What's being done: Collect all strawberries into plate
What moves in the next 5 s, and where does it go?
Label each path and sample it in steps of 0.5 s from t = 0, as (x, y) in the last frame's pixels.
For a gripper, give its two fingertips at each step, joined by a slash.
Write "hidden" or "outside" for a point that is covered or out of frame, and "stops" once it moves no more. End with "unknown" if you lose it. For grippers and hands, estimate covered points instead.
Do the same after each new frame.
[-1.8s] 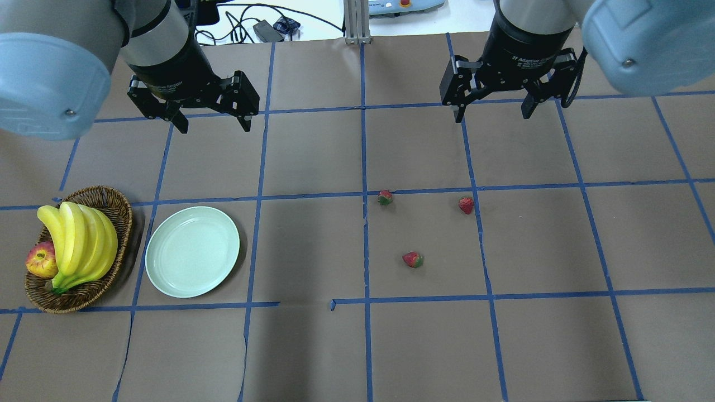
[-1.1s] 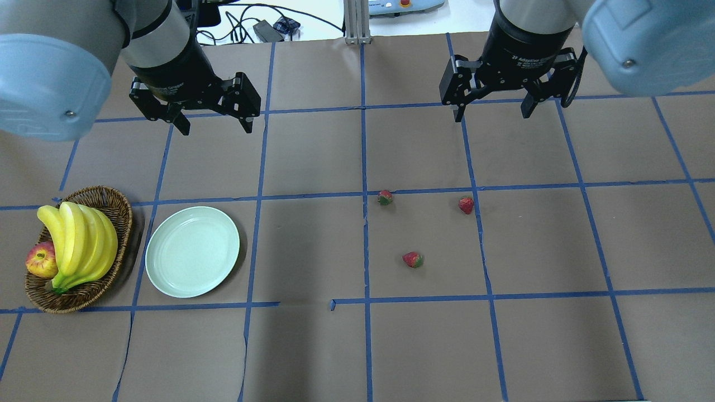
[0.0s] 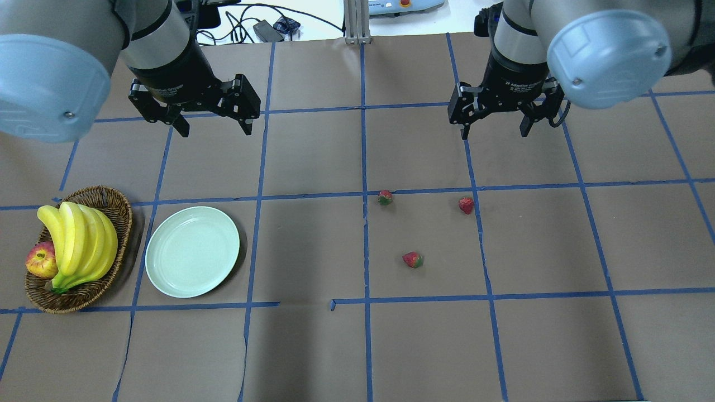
red strawberry: (466, 204) (466, 204) (466, 204) (466, 204) (467, 199) (443, 187) (388, 188) (351, 210) (344, 221) stops
robot's right gripper: (465, 135)/(520, 133) (454, 158)/(500, 157) (448, 187)/(489, 186) (449, 203)/(487, 201) (462, 205)/(476, 204) (447, 179)/(461, 179) (376, 184)/(391, 186) (339, 214)/(354, 216) (331, 220)/(363, 223) (347, 204)/(387, 204) (365, 199)/(404, 194)

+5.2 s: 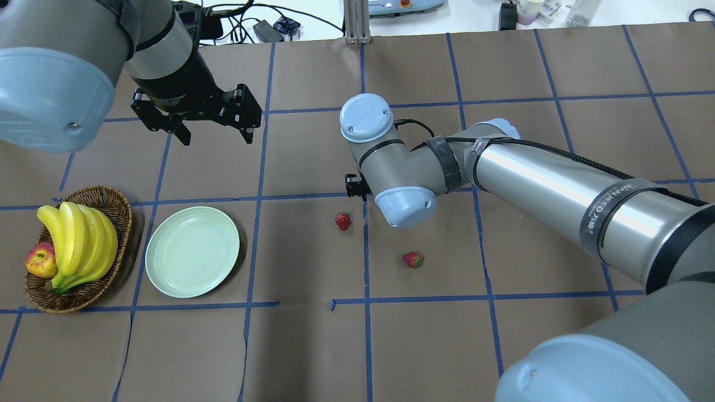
red strawberry with green leaves: hidden hidden hidden hidden (350, 198) (314, 229) (307, 233) (302, 228) stops
robot's right gripper: (368, 196)/(406, 191) (374, 189)/(408, 186) (387, 201)/(401, 199) (382, 188)/(395, 187) (335, 195)/(349, 198) (308, 226)/(321, 229) (297, 224)/(329, 232) (312, 220)/(353, 225) (371, 237)/(413, 234) (403, 246)/(445, 246) (395, 247)/(435, 251)

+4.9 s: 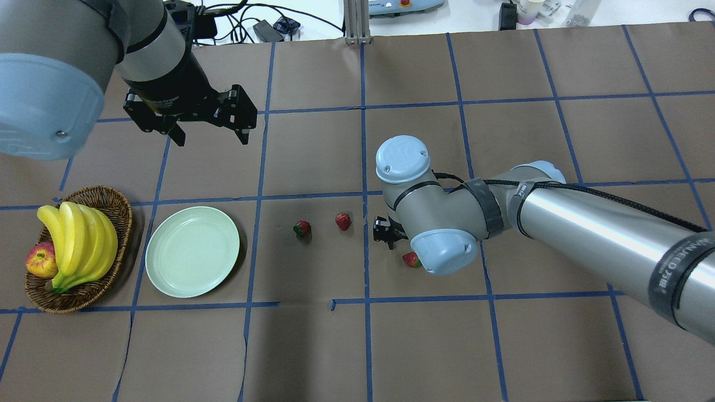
red strawberry with green leaves: (412, 259) (412, 259) (412, 260) (376, 255) (339, 250) (329, 251) (325, 253) stops
robot's right gripper: (395, 245)/(435, 249) (397, 251)/(437, 257) (404, 257)/(423, 260) (389, 236)/(406, 239) (328, 242)/(346, 245) (313, 253)/(333, 256) (317, 224)/(360, 232) (392, 180)/(442, 181) (450, 132)/(508, 131) (464, 131)/(524, 127) (456, 120)/(517, 115)

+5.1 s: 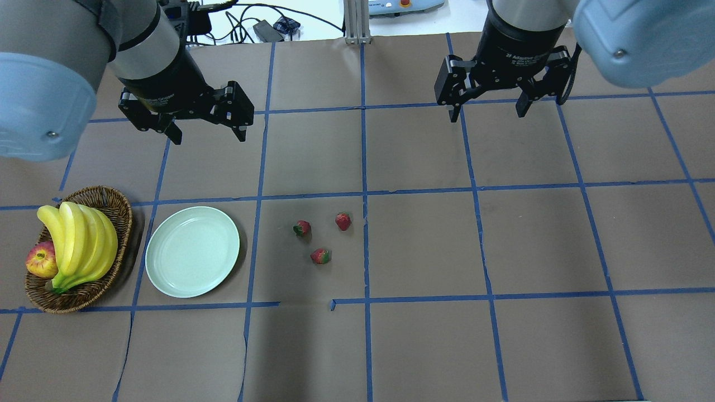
red strawberry with green leaves: (302, 228) (302, 228) (302, 228) (302, 228) (302, 228) (302, 228) (302, 227) (289, 230) (264, 237) (239, 244) (209, 263)
robot's left gripper: (182, 140)/(241, 136) (182, 132)/(241, 128) (180, 127)/(240, 122) (183, 131)/(243, 127) (228, 179)/(276, 174) (262, 213)/(299, 210) (279, 223)/(312, 222) (291, 225)/(305, 224) (260, 209)/(274, 210) (212, 230)/(226, 232) (220, 231)/(257, 235)

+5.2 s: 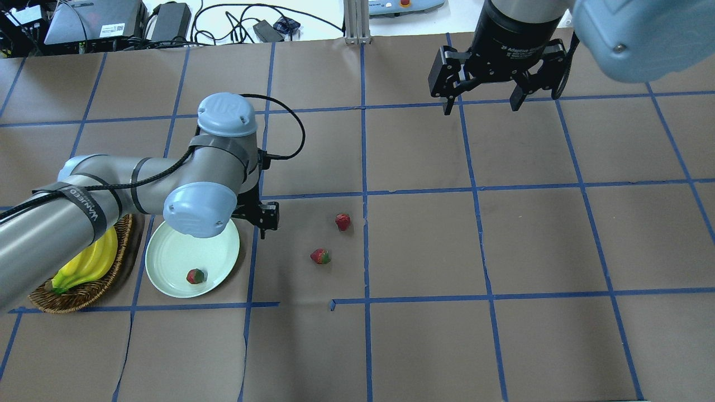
red strawberry: (343, 221) hidden (343, 221) (343, 221) (343, 221) (343, 221) (343, 221) (343, 221) (342, 221) (341, 220) (270, 214)
red strawberry with green leaves: (321, 256) (321, 256) (321, 256) (285, 249) (238, 240) (220, 244) (211, 253) (203, 259) stops
robot's left gripper: (245, 228)/(287, 231) (294, 243)/(335, 242) (303, 252)/(335, 251) (306, 246)/(322, 246) (236, 235)/(253, 237) (206, 244)/(226, 247) (236, 222)/(278, 222) (300, 214)/(339, 207) (321, 220)/(357, 214) (332, 217)/(345, 215) (265, 213)/(280, 213)

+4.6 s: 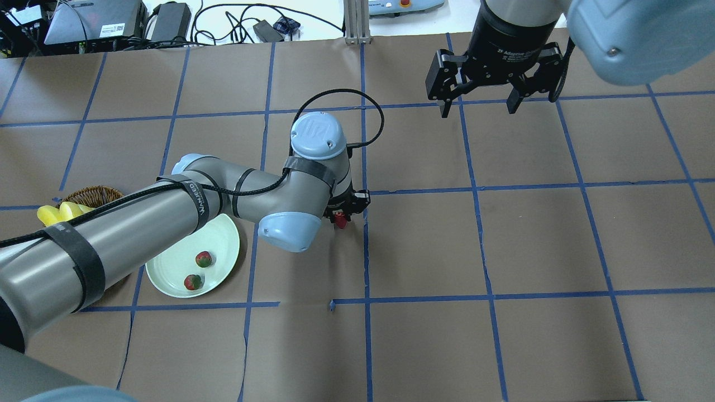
red strawberry: (341, 220) (254, 217) (212, 240) (208, 231) (212, 224) stops
robot's left gripper: (324, 215)/(338, 214) (241, 214)/(256, 215) (195, 243)/(210, 244) (185, 215)/(223, 218) (209, 166)/(257, 169) (200, 117)/(257, 118) (181, 116)/(241, 117) stops
robot's right gripper: (445, 112)/(507, 109) (446, 112)/(507, 108) (446, 112)/(507, 109) (445, 112)/(507, 109) (446, 112)/(507, 109) (449, 112)/(511, 108) (457, 106)/(519, 102) (464, 100)/(527, 98) stops

